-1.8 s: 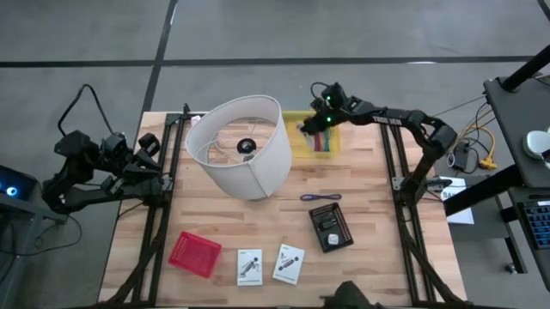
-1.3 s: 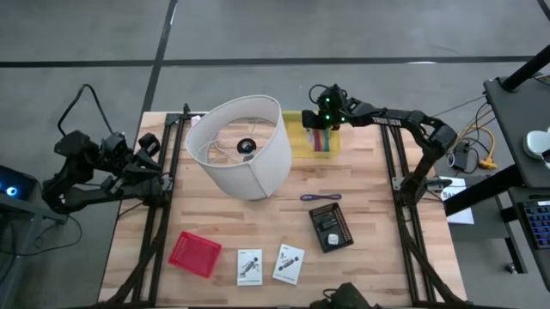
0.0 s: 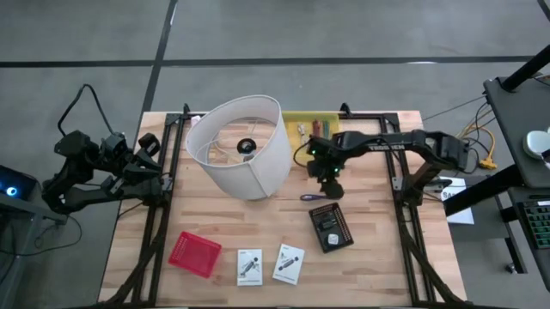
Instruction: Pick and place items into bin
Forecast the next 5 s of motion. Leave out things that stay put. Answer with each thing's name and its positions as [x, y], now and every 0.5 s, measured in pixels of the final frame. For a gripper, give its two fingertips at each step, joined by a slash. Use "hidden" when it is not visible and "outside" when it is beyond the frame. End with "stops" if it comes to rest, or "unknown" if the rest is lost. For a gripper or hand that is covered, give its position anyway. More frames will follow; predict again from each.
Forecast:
dark blue bundled cable: [321, 197] [321, 197] [320, 197] [315, 189] [305, 171] [302, 152] [300, 133] [298, 129] [297, 135] stops
robot's right gripper: [320, 192]/[318, 185] [323, 199]/[321, 192] [326, 198]/[324, 192] [322, 200]/[322, 199] [303, 171]/[303, 171] [289, 151]/[289, 151] [297, 131]/[297, 131] [296, 130]/[301, 130] [299, 125]/[303, 122] [312, 149]/[313, 143] [308, 198]/[307, 189]

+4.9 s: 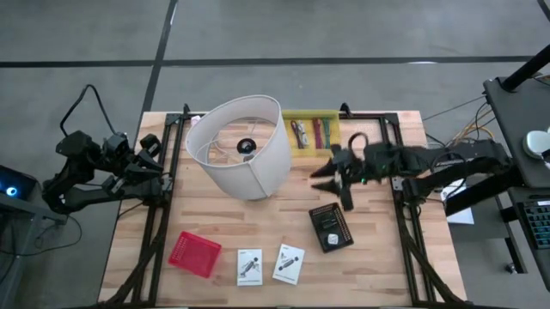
white product box: [289, 264] [289, 264] [289, 264] [289, 264] [289, 264] [289, 264] [291, 266] [293, 267] [292, 267] [277, 259] [262, 259]
robot's right gripper: [310, 186]/[309, 177] [298, 231]/[296, 222] [281, 241]/[277, 233] [283, 252]/[277, 245] [284, 257]/[278, 251] [281, 257]/[274, 252] [283, 257]/[278, 253] [288, 258]/[286, 257] [288, 256]/[287, 256] [277, 249]/[277, 249] [256, 237]/[256, 237]

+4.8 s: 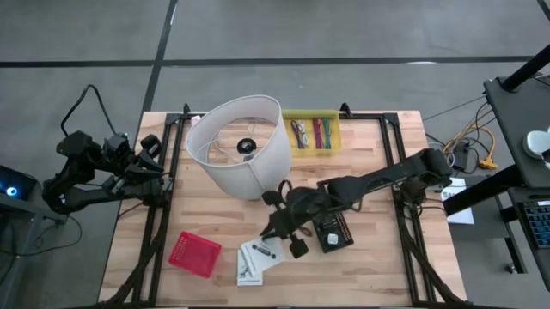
white product box: [263, 255] [261, 265] [266, 274] [269, 270] [269, 257] [270, 245] [272, 241] [275, 244] [278, 247] [278, 250] [273, 252]
robot's left gripper: [164, 172]/[162, 175] [163, 174]/[160, 177] [155, 168]/[152, 171] [147, 146]/[144, 151] [149, 126]/[147, 131] [186, 102]/[186, 107] [171, 128]/[171, 134] [180, 188]/[181, 193] [185, 234]/[187, 240] [208, 264]/[209, 270] [234, 259]/[235, 267]
robot's right gripper: [261, 238]/[261, 238] [254, 240]/[254, 240] [262, 259]/[262, 259] [268, 248]/[268, 248] [272, 232]/[272, 232] [274, 224]/[274, 224] [276, 222]/[276, 222] [278, 217]/[278, 217] [282, 229]/[282, 229] [282, 230]/[282, 230] [276, 235]/[276, 235]

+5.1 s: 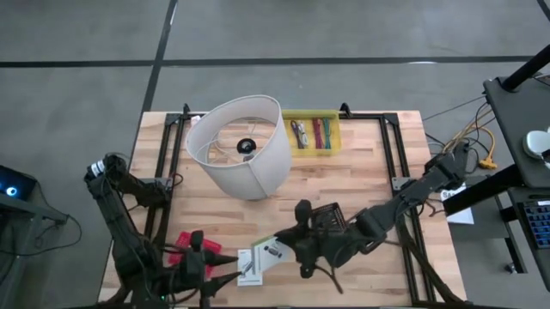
white product box: [272, 252] [270, 241] [270, 240] [269, 238] [266, 241] [237, 256] [205, 249] [201, 251] [196, 254] stops
robot's left gripper: [236, 256]/[238, 268] [242, 241]/[246, 254] [250, 232]/[256, 243] [257, 235]/[259, 239] [254, 246]/[254, 248] [225, 256]/[225, 258] [195, 251]/[196, 253] [197, 260]/[198, 261] [190, 265]/[190, 266] [181, 254]/[182, 255] [183, 258]/[184, 259]
robot's right gripper: [274, 236]/[274, 236] [275, 224]/[275, 224] [275, 224]/[275, 224] [275, 224]/[275, 224] [277, 233]/[277, 229] [282, 239]/[282, 233] stops

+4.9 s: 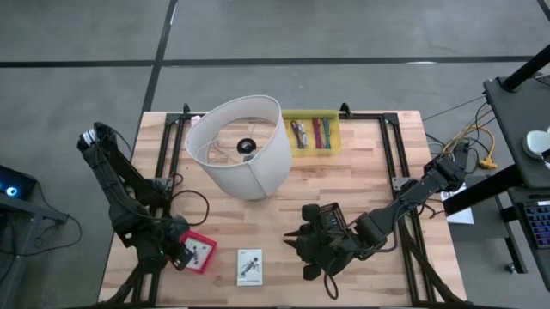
robot's left gripper: [185, 258]/[186, 259] [177, 255]/[183, 261] [165, 258]/[173, 267] [199, 244]/[203, 253] [214, 253]/[216, 263] [216, 258]/[219, 266] [239, 272]/[246, 278] [253, 262]/[261, 265] [269, 270]/[279, 271] [260, 268]/[272, 268] [262, 272]/[274, 272]
robot's right gripper: [284, 239]/[284, 235] [284, 239]/[284, 235] [284, 238]/[284, 235] [282, 238]/[283, 235] [275, 256]/[274, 248] [274, 265]/[270, 256] [289, 253]/[287, 245] [318, 235]/[317, 228] [329, 227]/[328, 221] stops

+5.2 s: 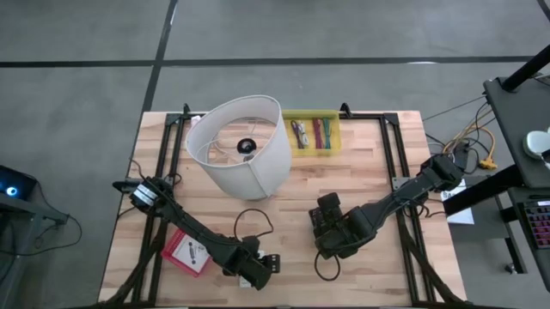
robot's left gripper: [260, 272]/[272, 272] [256, 269]/[262, 269] [255, 270]/[258, 271] [257, 270]/[260, 271] [261, 273]/[264, 275] [259, 271]/[267, 279] [253, 267]/[259, 273] stops

